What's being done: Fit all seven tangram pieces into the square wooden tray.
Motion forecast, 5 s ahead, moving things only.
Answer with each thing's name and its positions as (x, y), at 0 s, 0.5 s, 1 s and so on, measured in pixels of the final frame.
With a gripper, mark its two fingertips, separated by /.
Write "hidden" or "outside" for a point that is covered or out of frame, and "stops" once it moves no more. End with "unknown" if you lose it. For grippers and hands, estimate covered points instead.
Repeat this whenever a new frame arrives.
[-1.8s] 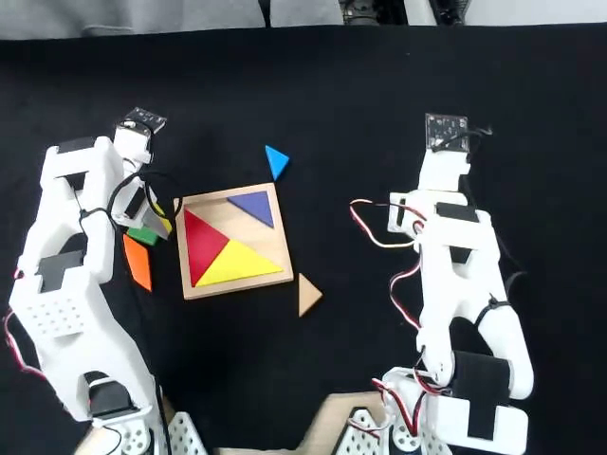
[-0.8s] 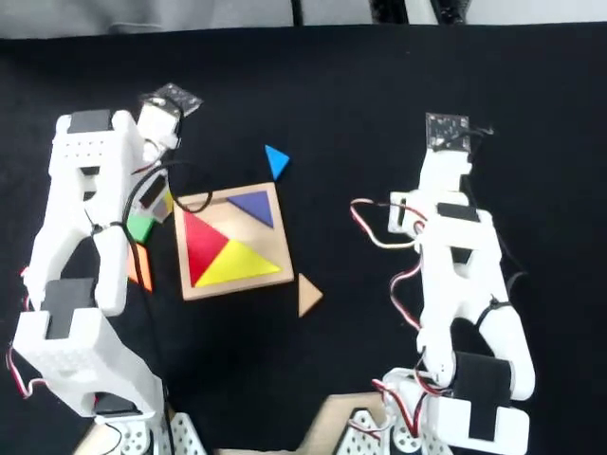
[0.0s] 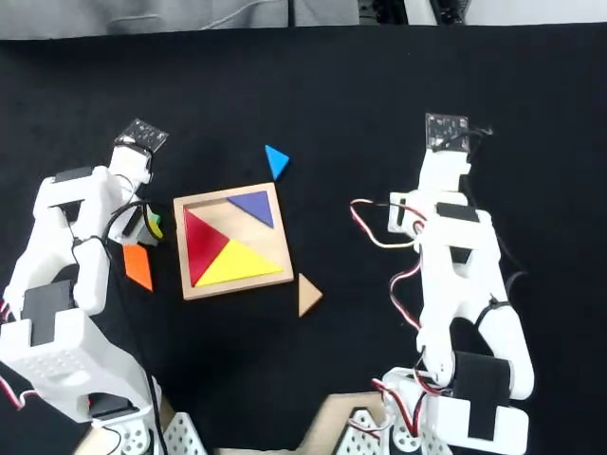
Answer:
green square: (144, 226) (140, 228) (140, 214) (206, 217) (226, 221) (234, 224) (237, 225) (237, 225) (237, 225) (237, 225) (230, 222)
left gripper: (130, 222)/(159, 238) (128, 222)/(158, 238) (129, 209)/(155, 224) (195, 210)/(221, 228) (214, 212)/(240, 230) (222, 214)/(247, 232) (224, 214)/(248, 230) (223, 212)/(245, 227) (222, 210)/(244, 225) (230, 217)/(253, 232) (223, 216)/(246, 230)

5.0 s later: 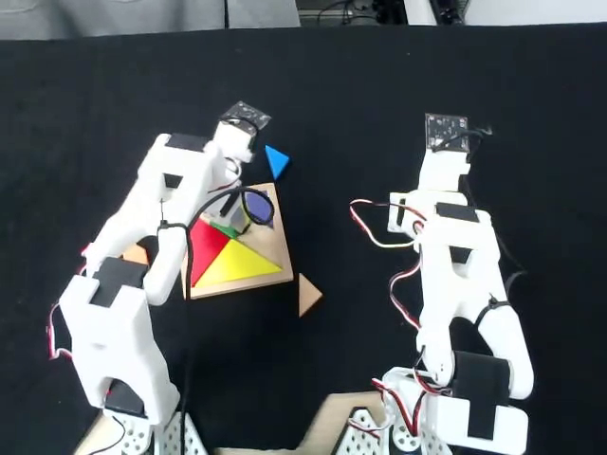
blue triangle: (276, 161) (276, 161) (276, 161) (276, 161) (276, 161) (275, 166) (274, 173) (275, 177) (276, 177) (311, 191) (319, 193)
purple triangle: (255, 206) (255, 206) (255, 206) (255, 206) (255, 206) (255, 206) (255, 206) (255, 206) (255, 206) (266, 221) (267, 223)
left gripper: (223, 216)/(246, 230) (208, 206)/(230, 220) (193, 196)/(215, 209) (216, 182)/(241, 189) (249, 166)/(279, 166) (256, 163)/(284, 162) (246, 167)/(267, 171) (245, 168)/(264, 173) (251, 168)/(271, 171) (284, 193)/(303, 199) (261, 154)/(283, 159)

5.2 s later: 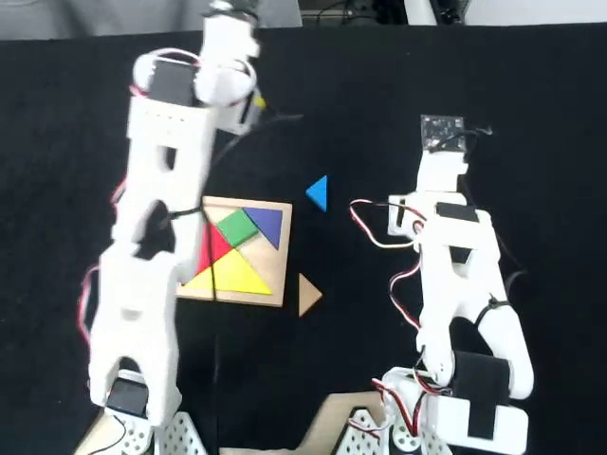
blue triangle: (319, 193) (319, 193) (319, 193) (319, 194) (319, 194) (320, 195) (320, 196) (321, 196) (322, 197) (306, 198) (239, 200)
left gripper: (232, 125)/(256, 130) (86, 194)/(114, 186) (85, 318)/(102, 305) (91, 321)/(107, 310) (96, 324)/(112, 315) (101, 327)/(116, 319) (102, 326)/(117, 319) (102, 326)/(118, 318) (102, 326)/(118, 318) (98, 328)/(113, 320) (80, 336)/(95, 327)
right gripper: (426, 231)/(396, 228) (354, 221)/(324, 229) (317, 223)/(290, 236) (322, 210)/(296, 222) (328, 198)/(301, 208) (331, 188)/(304, 196) (328, 188)/(299, 198) (329, 189)/(302, 198) (331, 189)/(307, 198) (316, 189)/(296, 199) (248, 193)/(237, 212)

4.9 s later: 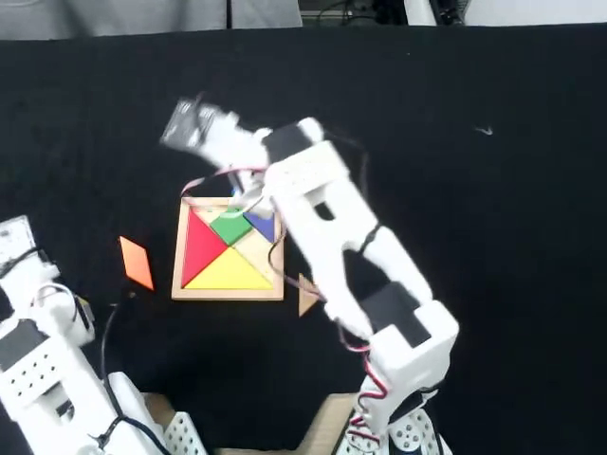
blue triangle: (245, 196) (216, 216) (213, 209) (214, 211) (214, 212) (214, 213) (214, 213) (214, 213) (213, 213) (208, 212) (202, 210)
right gripper: (255, 190)/(242, 208) (222, 209)/(217, 230) (217, 199)/(211, 219) (218, 200)/(212, 221) (218, 202)/(213, 223) (219, 203)/(214, 227) (223, 202)/(218, 227) (241, 205)/(234, 228) (256, 230)/(248, 253) (273, 240)/(262, 261) (290, 250)/(277, 270)

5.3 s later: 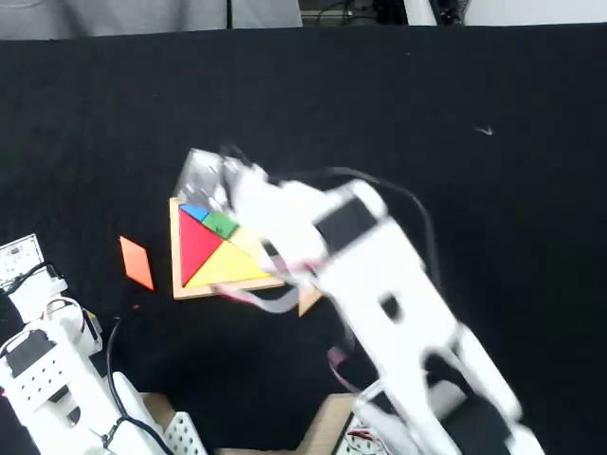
tan triangle: (307, 295) hidden hidden hidden hidden hidden hidden (249, 232) (247, 236) stops
right gripper: (300, 256)/(285, 275) (307, 270)/(291, 289) (314, 284)/(296, 303) (318, 292)/(300, 311) (318, 291)/(300, 310) (317, 290)/(301, 309) (295, 255)/(278, 271) (259, 225)/(240, 236) (256, 228)/(237, 240) (257, 231)/(238, 244) (256, 232)/(236, 245)

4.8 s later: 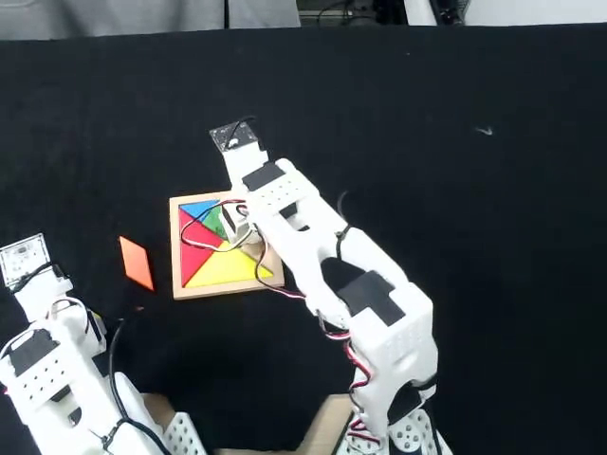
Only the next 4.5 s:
left gripper: (90, 342)/(105, 333) (90, 342)/(105, 333) (90, 342)/(105, 333) (90, 342)/(105, 333) (90, 342)/(105, 333) (87, 329)/(103, 319) (94, 305)/(116, 296) (109, 280)/(140, 273) (119, 264)/(154, 259) (120, 260)/(152, 258)
right gripper: (258, 231)/(238, 245) (252, 232)/(233, 245) (246, 234)/(227, 245) (255, 232)/(236, 243) (260, 235)/(241, 247) (271, 221)/(251, 232) (298, 223)/(275, 233) (335, 244)/(308, 252) (358, 256)/(327, 264) (358, 256)/(327, 264)

